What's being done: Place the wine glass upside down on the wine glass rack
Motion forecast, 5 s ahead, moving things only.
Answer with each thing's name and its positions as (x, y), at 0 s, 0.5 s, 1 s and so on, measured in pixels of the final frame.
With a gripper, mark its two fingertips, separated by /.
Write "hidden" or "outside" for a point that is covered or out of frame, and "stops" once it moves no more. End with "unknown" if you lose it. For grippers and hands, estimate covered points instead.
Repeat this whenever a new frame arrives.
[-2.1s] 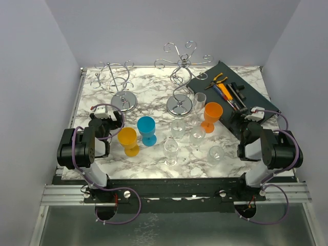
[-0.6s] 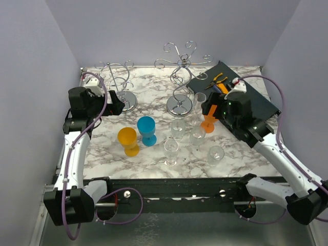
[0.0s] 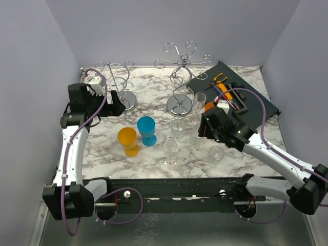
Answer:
short clear wine glass: (197, 137) (195, 138) (195, 134) (192, 116) (177, 97) (164, 98) (158, 99) (153, 101) (147, 108) (143, 112) (143, 111)
robot's left gripper: (109, 106)/(125, 107) (110, 107)/(126, 108) (116, 108)/(130, 110) (135, 101)/(148, 107) (142, 102)/(154, 108) (148, 107)/(157, 111) (149, 107)/(156, 110) (151, 108)/(152, 109) (138, 100)/(139, 102) (136, 94)/(137, 96) (137, 92)/(137, 94)
robot's right gripper: (200, 130)/(211, 131) (198, 133)/(207, 134) (202, 135)/(203, 135) (203, 110)/(205, 110) (182, 93)/(183, 93) (169, 94)/(171, 93) (163, 94)/(164, 94) (160, 96)/(162, 95) (156, 114)/(170, 107) (145, 118)/(155, 108) (137, 119)/(145, 109)

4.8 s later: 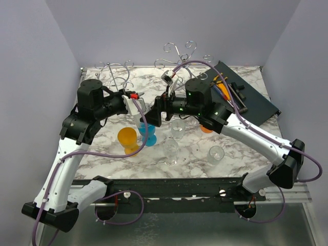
short clear wine glass: (143, 112) (144, 109) (151, 104) (170, 98) (184, 88) (184, 84) (182, 83) (179, 83) (177, 84) (177, 86) (176, 89)
robot's left gripper: (136, 93)/(136, 95) (137, 89)/(138, 91) (135, 78)/(141, 97) (130, 71)/(143, 92) (131, 76)/(146, 93) (135, 78)/(148, 94) (140, 76)/(150, 91) (145, 67)/(154, 81) (149, 68)/(155, 78) (157, 66)/(164, 77) (159, 63)/(165, 73)
robot's right gripper: (140, 119)/(150, 109) (136, 121)/(143, 112) (145, 118)/(153, 111) (167, 106)/(178, 100) (176, 98)/(187, 93) (177, 92)/(188, 87) (174, 93)/(185, 87) (171, 90)/(182, 85) (167, 90)/(179, 84) (165, 93)/(177, 86) (168, 96)/(180, 89)

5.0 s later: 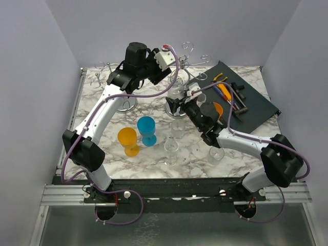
short clear wine glass: (176, 89) (178, 89) (176, 89) (171, 88) (170, 88) (170, 88) (167, 86) (164, 86) stops
robot's left gripper: (159, 63)/(165, 73) (159, 62)/(165, 72) (157, 62)/(163, 71) (154, 59)/(161, 68) (153, 56)/(160, 65) (153, 55)/(160, 65) (152, 45)/(160, 55) (151, 35)/(161, 48) (172, 48)/(184, 64) (175, 60)/(187, 71) (176, 57)/(185, 64)
robot's right gripper: (168, 96)/(180, 89) (172, 95)/(184, 90) (174, 96)/(191, 90) (189, 76)/(208, 73) (202, 56)/(219, 56) (201, 52)/(214, 53) (202, 59)/(204, 60) (203, 63)/(210, 65) (202, 56)/(211, 58) (200, 61)/(207, 63) (200, 67)/(204, 68)

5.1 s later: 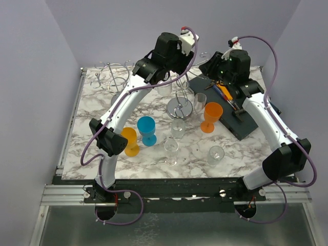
robot's left gripper: (176, 57)/(184, 64) (175, 55)/(184, 63) (168, 48)/(182, 59) (171, 51)/(186, 62) (166, 51)/(181, 60) (144, 48)/(159, 52) (152, 52)/(162, 54) (156, 54)/(161, 54) (158, 53)/(158, 53) (154, 53)/(154, 53) (155, 53)/(155, 53)
robot's right gripper: (199, 67)/(203, 69) (197, 66)/(207, 69) (201, 59)/(211, 62) (200, 61)/(204, 63) (199, 60)/(201, 62) (199, 61)/(200, 62) (199, 61)/(200, 62) (199, 61)/(200, 62) (195, 60)/(197, 61) (191, 59)/(192, 60) (192, 61)/(193, 62)

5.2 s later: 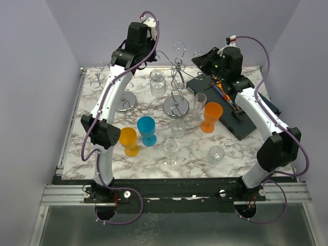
short clear wine glass: (158, 84) (155, 83) (152, 82) (151, 80) stops
robot's left gripper: (155, 53)/(155, 53) (151, 52)/(151, 52) (148, 51)/(149, 52) (137, 29)/(151, 32) (129, 40)/(150, 46) (118, 47)/(140, 52) (105, 69)/(126, 74) (104, 72)/(126, 78) (103, 68)/(125, 74) (112, 74)/(132, 80) (114, 75)/(133, 81)
robot's right gripper: (192, 62)/(193, 62) (189, 61)/(190, 62) (186, 61)/(187, 61) (183, 61)/(191, 67) (187, 62)/(201, 70) (206, 57)/(221, 64) (215, 101)/(227, 107) (216, 115)/(226, 120) (219, 115)/(225, 119) (220, 107)/(229, 111) (212, 112)/(223, 116)

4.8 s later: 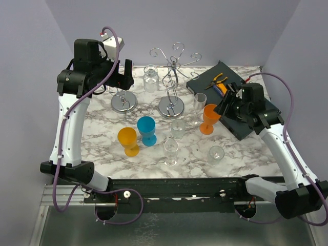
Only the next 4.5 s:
clear champagne flute: (198, 109) (198, 107) (198, 106) (198, 105) (208, 94) (221, 84) (220, 83) (208, 85) (199, 87) (190, 102)
robot's left gripper: (114, 75)/(133, 81) (114, 74)/(133, 80) (114, 74)/(133, 80) (114, 74)/(133, 81) (121, 74)/(139, 80) (145, 76)/(160, 87) (171, 81)/(184, 95) (175, 82)/(181, 88) (171, 74)/(172, 75) (163, 70)/(164, 72)
robot's right gripper: (215, 109)/(226, 113) (208, 98)/(219, 101) (203, 96)/(212, 97) (206, 98)/(208, 98) (217, 90)/(219, 90) (238, 84)/(240, 84) (234, 81)/(236, 82) (220, 79)/(221, 79) (212, 96)/(220, 95) (209, 110)/(222, 103)

